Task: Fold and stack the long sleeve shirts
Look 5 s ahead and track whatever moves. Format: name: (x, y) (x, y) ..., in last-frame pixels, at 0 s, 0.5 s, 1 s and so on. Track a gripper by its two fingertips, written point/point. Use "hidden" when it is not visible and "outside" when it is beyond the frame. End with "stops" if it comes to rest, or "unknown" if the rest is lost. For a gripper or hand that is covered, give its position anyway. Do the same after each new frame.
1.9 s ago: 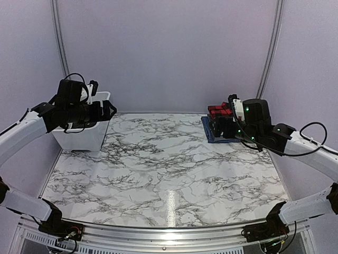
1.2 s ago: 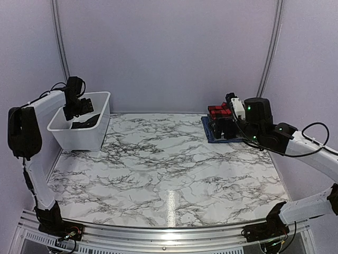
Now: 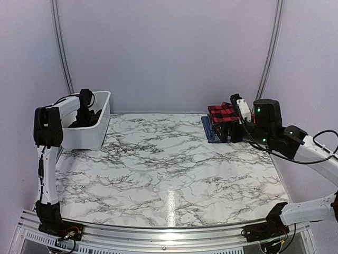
black pinstriped long sleeve shirt: (86, 121) (83, 109) (98, 108) (140, 122) (166, 144) (166, 166) (166, 169) (166, 169) (173, 170) (176, 181) (176, 182)
robot's left gripper: (89, 127)/(90, 126) (87, 115)/(88, 115) (85, 80)/(87, 80) (138, 74)/(140, 74) (170, 138)/(172, 139) (156, 145)/(165, 149) (139, 156)/(148, 157) (145, 158)/(145, 158) (189, 179)/(192, 181) (164, 155)/(173, 158) (155, 157)/(167, 161)
robot's right gripper: (213, 127)/(231, 123) (210, 131)/(228, 126) (209, 131)/(227, 126) (215, 122)/(235, 119) (217, 127)/(236, 124) (210, 136)/(226, 132) (182, 150)/(195, 145) (180, 149)/(194, 144) (209, 140)/(225, 140) (204, 157)/(220, 155) (209, 185)/(225, 183)

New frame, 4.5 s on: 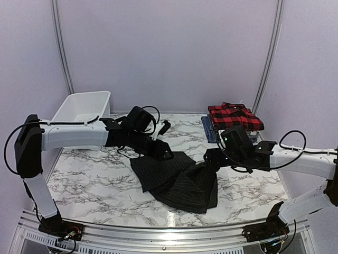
black pinstriped long sleeve shirt: (176, 182) (176, 182) (177, 176) (182, 160) (176, 166) (174, 176) (174, 180) (174, 180) (174, 180) (172, 178) (170, 176)
robot's left gripper: (164, 155)/(173, 158) (155, 157)/(167, 161) (156, 160)/(157, 161) (148, 148)/(148, 148) (134, 179)/(145, 185) (145, 165)/(156, 168) (144, 169)/(155, 172) (152, 170)/(152, 170) (148, 159)/(148, 159) (134, 146)/(134, 146) (129, 142)/(129, 142)
robot's right gripper: (204, 157)/(220, 155) (209, 185)/(225, 183) (208, 190)/(219, 188) (216, 137)/(216, 137) (180, 113)/(191, 109) (182, 150)/(195, 145) (180, 157)/(193, 152) (181, 158)/(194, 153) (180, 158)/(195, 152) (181, 157)/(192, 153) (187, 155)/(187, 155)

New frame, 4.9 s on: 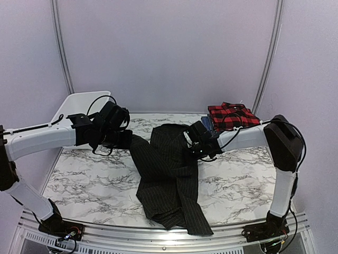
black pinstriped long sleeve shirt: (170, 176) (170, 177) (170, 178) (170, 178) (170, 178) (170, 178) (172, 174) (174, 166) (175, 162) stops
robot's left gripper: (128, 141)/(128, 141) (133, 149)/(133, 149) (135, 158)/(135, 158) (136, 161)/(136, 161) (137, 162)/(137, 162) (137, 162)/(137, 162) (136, 161)/(136, 161) (130, 144)/(130, 144) (81, 99)/(81, 99) (76, 72)/(76, 72) (75, 58)/(75, 58)
robot's right gripper: (186, 156)/(186, 156) (191, 141)/(191, 141) (177, 154)/(189, 149) (173, 157)/(181, 151) (177, 155)/(177, 155) (181, 152)/(181, 152) (202, 121)/(202, 121) (237, 108)/(237, 108) (266, 104)/(266, 104) (278, 83)/(278, 83) (286, 76)/(286, 76)

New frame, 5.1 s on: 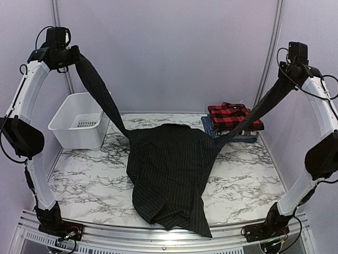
black pinstriped long sleeve shirt: (172, 162) (173, 163) (174, 170) (174, 172) (174, 172) (175, 173) (175, 170) (175, 167) (175, 163) (176, 166) (174, 170)
robot's left gripper: (75, 57)/(75, 57) (82, 58)/(82, 58) (119, 119)/(119, 119) (114, 130)/(114, 130) (103, 145)/(113, 144) (133, 148)/(142, 148) (138, 156)/(142, 155) (135, 140)/(140, 139) (146, 138)/(154, 137) (155, 171)/(161, 171) (126, 188)/(133, 189)
robot's right gripper: (288, 72)/(288, 72) (281, 68)/(281, 68) (241, 124)/(241, 124) (232, 155)/(232, 155) (227, 154)/(237, 154) (200, 149)/(209, 148) (194, 179)/(202, 178) (196, 160)/(204, 160) (190, 170)/(199, 168) (191, 192)/(200, 188) (196, 197)/(206, 193)

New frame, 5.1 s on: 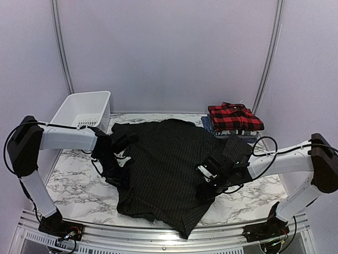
black pinstriped long sleeve shirt: (174, 171) (173, 174) (173, 176) (172, 177) (170, 179) stops
robot's left gripper: (121, 187)/(128, 189) (107, 174)/(115, 176) (154, 183)/(162, 186) (126, 203)/(133, 206) (99, 204)/(106, 206) (93, 195)/(101, 196) (89, 199)/(98, 199) (93, 206)/(98, 206) (96, 207)/(100, 206) (101, 195)/(101, 195) (89, 205)/(99, 201)
robot's right gripper: (197, 197)/(206, 193) (201, 201)/(211, 196) (193, 214)/(203, 208) (212, 222)/(222, 217) (189, 205)/(201, 199) (190, 235)/(201, 228) (194, 243)/(205, 236) (182, 214)/(195, 209) (175, 194)/(188, 190) (174, 197)/(187, 193) (174, 200)/(186, 196)

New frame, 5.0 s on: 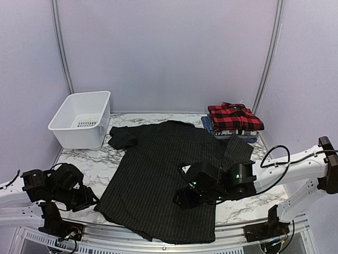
robot's left gripper: (89, 205)/(99, 201) (95, 208)/(100, 203) (98, 192)/(98, 192) (104, 185)/(104, 185) (128, 208)/(128, 208) (143, 205)/(152, 209) (109, 152)/(122, 151) (106, 152)/(117, 152) (115, 147)/(115, 147) (125, 127)/(125, 127) (151, 124)/(151, 124)
robot's right gripper: (174, 200)/(186, 196) (173, 200)/(185, 196) (173, 199)/(185, 195) (174, 197)/(186, 193) (175, 189)/(188, 185) (174, 186)/(187, 182) (179, 169)/(191, 166) (175, 165)/(187, 162) (169, 162)/(181, 158) (170, 158)/(181, 154) (165, 133)/(181, 124)

